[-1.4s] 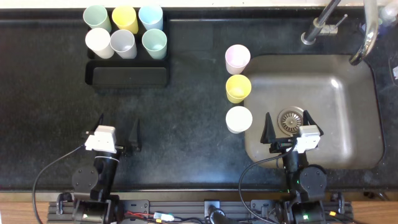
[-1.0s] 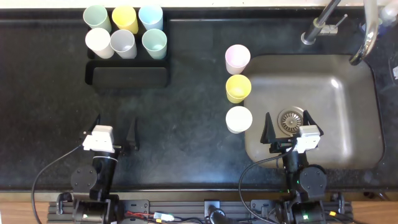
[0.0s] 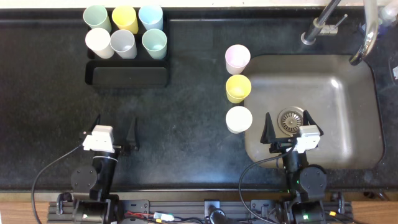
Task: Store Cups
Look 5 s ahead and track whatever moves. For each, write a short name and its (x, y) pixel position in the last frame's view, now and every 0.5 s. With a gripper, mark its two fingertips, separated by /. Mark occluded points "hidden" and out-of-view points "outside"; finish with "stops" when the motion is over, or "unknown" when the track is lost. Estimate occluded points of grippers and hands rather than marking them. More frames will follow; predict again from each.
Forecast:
pink cup: (238, 59) (238, 59) (238, 59) (238, 59) (238, 59) (238, 59) (234, 58) (171, 33) (109, 29) (90, 63) (95, 66)
left gripper: (99, 114)/(136, 116) (114, 84)/(148, 89) (129, 55)/(161, 61) (144, 25)/(174, 34) (215, 41)/(231, 55) (224, 50)/(234, 60) (226, 54)/(229, 57) (160, 29)/(163, 33) (97, 27)/(101, 30) (80, 62)/(84, 66) (85, 65)/(88, 68)

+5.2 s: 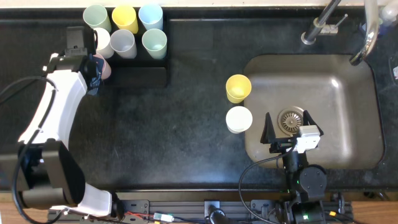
yellow cup: (238, 88) (238, 88) (238, 88) (238, 88) (238, 88) (238, 88) (239, 86) (206, 48) (149, 54) (123, 71) (122, 68)
left gripper: (86, 65)/(90, 68) (83, 61)/(90, 68) (80, 57)/(90, 67) (112, 35)/(125, 50) (207, 61)/(219, 74) (226, 80)/(235, 89) (228, 80)/(233, 84) (193, 45)/(197, 49) (136, 53)/(140, 56) (112, 70)/(115, 73) (111, 67)/(115, 71)

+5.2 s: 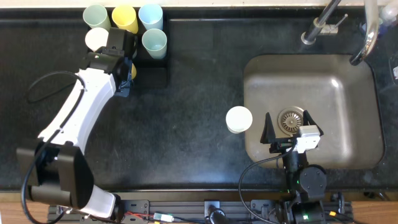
left gripper: (111, 67)/(115, 70) (108, 63)/(116, 70) (106, 60)/(118, 70) (98, 74)/(119, 81) (90, 93)/(120, 96) (85, 109)/(122, 109) (91, 113)/(127, 113) (96, 114)/(131, 116) stops

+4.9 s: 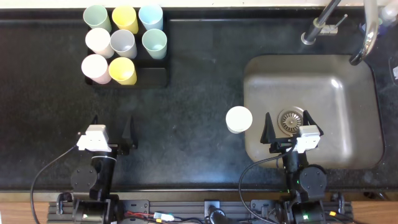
white cup: (239, 119) (239, 119) (239, 119) (239, 119) (239, 119) (240, 121) (198, 76) (168, 53) (160, 64) (157, 69) (156, 70)
right gripper: (268, 112)/(305, 110) (260, 114)/(293, 112) (251, 115)/(280, 114) (245, 116)/(269, 115) (243, 116)/(261, 114) (248, 117)/(252, 116) (209, 76)/(214, 75) (180, 54)/(184, 53) (169, 63)/(173, 62) (166, 68)/(169, 67) (164, 69)/(168, 68)

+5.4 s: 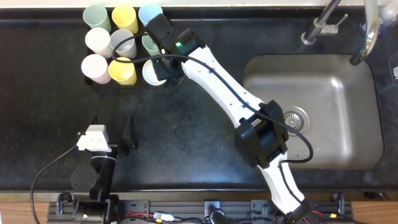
right gripper: (163, 70)/(167, 68) (162, 70)/(168, 68) (160, 70)/(170, 67) (159, 70)/(171, 66) (193, 36)/(219, 32) (252, 55)/(285, 50) (255, 83)/(290, 77) (259, 111)/(296, 104) (263, 113)/(300, 109) stops

